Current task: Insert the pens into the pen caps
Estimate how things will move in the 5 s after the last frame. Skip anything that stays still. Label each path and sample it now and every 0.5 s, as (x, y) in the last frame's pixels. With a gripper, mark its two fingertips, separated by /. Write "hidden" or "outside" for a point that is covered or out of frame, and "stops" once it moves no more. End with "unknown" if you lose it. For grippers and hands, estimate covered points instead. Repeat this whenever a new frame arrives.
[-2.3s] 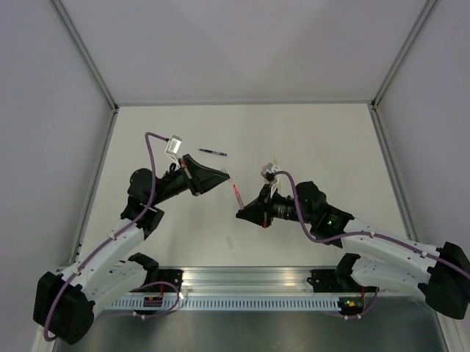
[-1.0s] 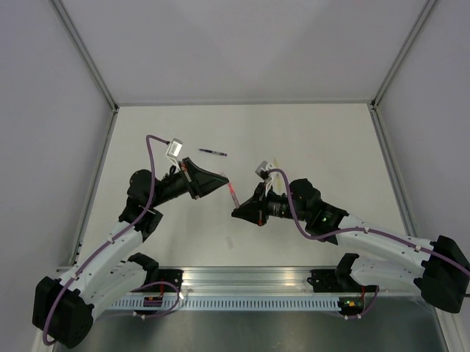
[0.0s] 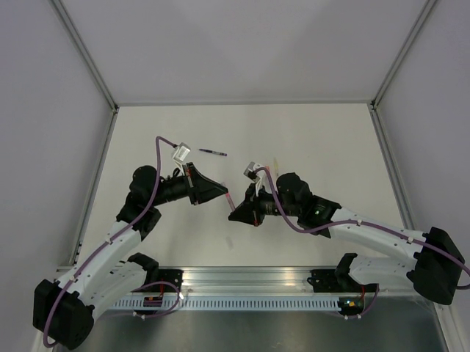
red highlighter pen: (230, 201) (228, 199) (228, 197) (227, 199) (224, 192) (225, 187) (232, 164) (240, 138) (244, 143) (243, 162) (243, 166)
translucent pinkish pen cap: (225, 188) (223, 186) (223, 185) (222, 186) (218, 180) (219, 174) (227, 150) (237, 125) (242, 130) (239, 150) (239, 154)
robot's left gripper: (227, 188)/(228, 189) (227, 190)/(230, 195) (225, 182)/(229, 186) (226, 184)/(226, 184) (221, 179)/(221, 179) (221, 173)/(221, 173) (228, 169)/(228, 169) (249, 213)/(249, 213) (242, 184)/(246, 195) (237, 155)/(247, 163) (237, 152)/(246, 158)
robot's right gripper: (230, 215)/(230, 214) (230, 212)/(230, 212) (229, 212)/(229, 212) (227, 213)/(227, 213) (225, 205)/(225, 205) (227, 198)/(227, 198) (230, 192)/(230, 192) (238, 139)/(238, 139) (245, 159)/(246, 159) (240, 181)/(241, 181) (241, 182)/(241, 182)

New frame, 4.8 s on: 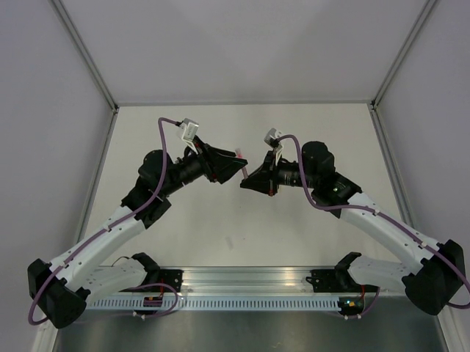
red highlighter pen: (243, 166) (243, 166) (244, 167) (249, 179) (252, 185) (251, 188) (262, 186) stops
translucent pinkish pen cap: (239, 154) (239, 154) (241, 154) (248, 163) (251, 171) hidden (262, 175) stops
robot's left gripper: (236, 153)/(246, 159) (247, 156)/(247, 156) (249, 157)/(249, 157) (255, 165)/(255, 165) (257, 173)/(257, 173) (252, 178)/(253, 178) (247, 177)/(253, 175) (222, 160)/(227, 158) (208, 153)/(213, 149) (214, 150)/(219, 144) (214, 158)/(218, 152)
robot's right gripper: (242, 182)/(242, 182) (241, 182)/(241, 182) (242, 181)/(242, 181) (243, 184)/(248, 179) (265, 185)/(275, 181) (270, 183)/(281, 180) (272, 183)/(284, 179) (271, 186)/(281, 182) stops

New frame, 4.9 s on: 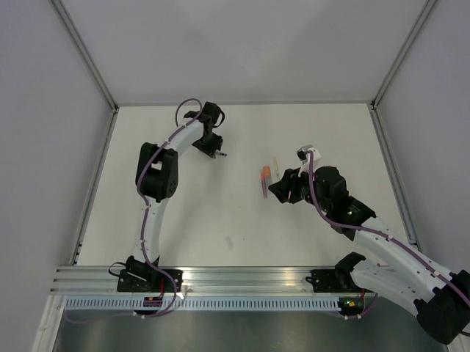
dark purple pen: (213, 152) (211, 156) (208, 162) (207, 172) (214, 184) (225, 182) (229, 181) (229, 178) (236, 175) (256, 172) (263, 171)
robot's left gripper: (214, 157)/(218, 152) (212, 159)/(215, 155) (210, 165)/(211, 163) (210, 169)/(210, 169) (221, 184)/(221, 184) (229, 185)/(229, 185) (231, 185)/(231, 185) (232, 183)/(232, 183) (225, 186)/(235, 183) (216, 229)/(228, 226) (215, 246)/(231, 240)
robot's right gripper: (270, 186)/(280, 183) (270, 186)/(280, 183) (270, 186)/(281, 182) (270, 186)/(281, 182) (253, 196)/(263, 189) (235, 199)/(244, 191) (230, 195)/(238, 190) (228, 194)/(230, 192) (236, 191)/(236, 191) (260, 184)/(260, 184) (262, 186)/(262, 186)

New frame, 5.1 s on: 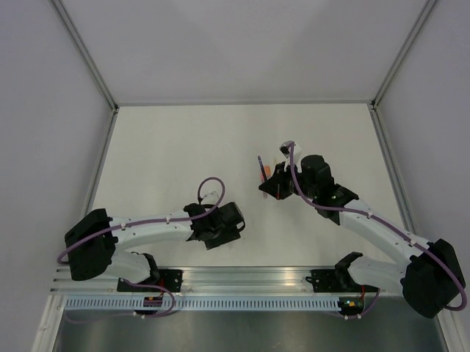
dark purple pen: (263, 172) (264, 170) (266, 169) (266, 169) (266, 169) (265, 170) (255, 177) (241, 188) stops
clear pen cap: (229, 242) (229, 242) (229, 242) (229, 244) (228, 246) (228, 246) hidden (212, 172) (225, 164) stops
robot's left gripper: (219, 243)/(236, 236) (219, 246)/(234, 239) (223, 250)/(230, 245) (225, 249)/(229, 246) (225, 249)/(230, 245) (226, 246)/(226, 246) (219, 215)/(219, 215) (215, 172)/(215, 172) (228, 167)/(228, 167) stops
robot's right gripper: (262, 186)/(262, 186) (263, 185)/(263, 185) (264, 184)/(264, 184) (264, 184)/(264, 184) (264, 184)/(264, 184) (264, 184)/(264, 184) (254, 191)/(254, 190) (239, 205)/(239, 205) stops

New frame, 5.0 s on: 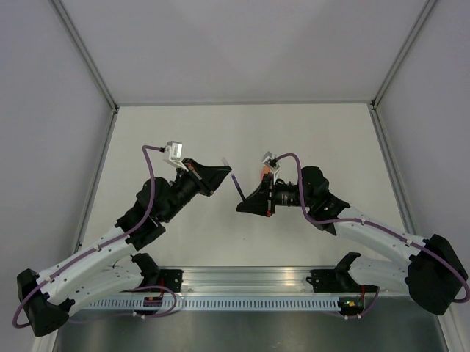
dark purple pen: (239, 189) (240, 191) (240, 193) (241, 193) (241, 192) (241, 192) (240, 193) (239, 191) (238, 185) (238, 180) (237, 178)
clear pen cap: (226, 164) (229, 167) (232, 171) (233, 174) (233, 174) (233, 174) (232, 175) (231, 173) (230, 167) (228, 162) (226, 160)
robot's left gripper: (229, 166)/(229, 166) (234, 168)/(234, 168) (234, 173)/(234, 173) (234, 178)/(234, 178) (237, 184)/(243, 186) (230, 172)/(241, 175) (229, 171)/(239, 172) (238, 175)/(238, 175) (236, 171)/(236, 171) (234, 161)/(234, 161) (232, 162)/(232, 162)
robot's right gripper: (237, 207)/(237, 207) (238, 207)/(238, 207) (239, 210)/(239, 210) (240, 211)/(240, 211) (240, 209)/(240, 209) (239, 210)/(239, 210) (239, 211)/(239, 211) (239, 214)/(239, 214) (239, 207)/(239, 207) (238, 195)/(238, 195) (237, 194)/(237, 194)

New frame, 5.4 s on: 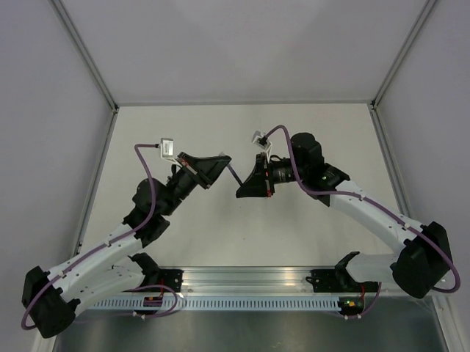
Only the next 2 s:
dark purple pen: (236, 176) (244, 191) (250, 188) (254, 191) (261, 192)
clear pen cap: (225, 158) (239, 171) hidden (254, 176) (259, 180)
robot's left gripper: (231, 158)/(231, 158) (242, 170)/(242, 170) (247, 171)/(247, 171) (249, 173)/(253, 172) (235, 165)/(255, 161)
robot's right gripper: (237, 192)/(237, 191) (253, 190)/(260, 183) (271, 180)/(282, 176) (274, 180)/(286, 177) (269, 182)/(289, 177)

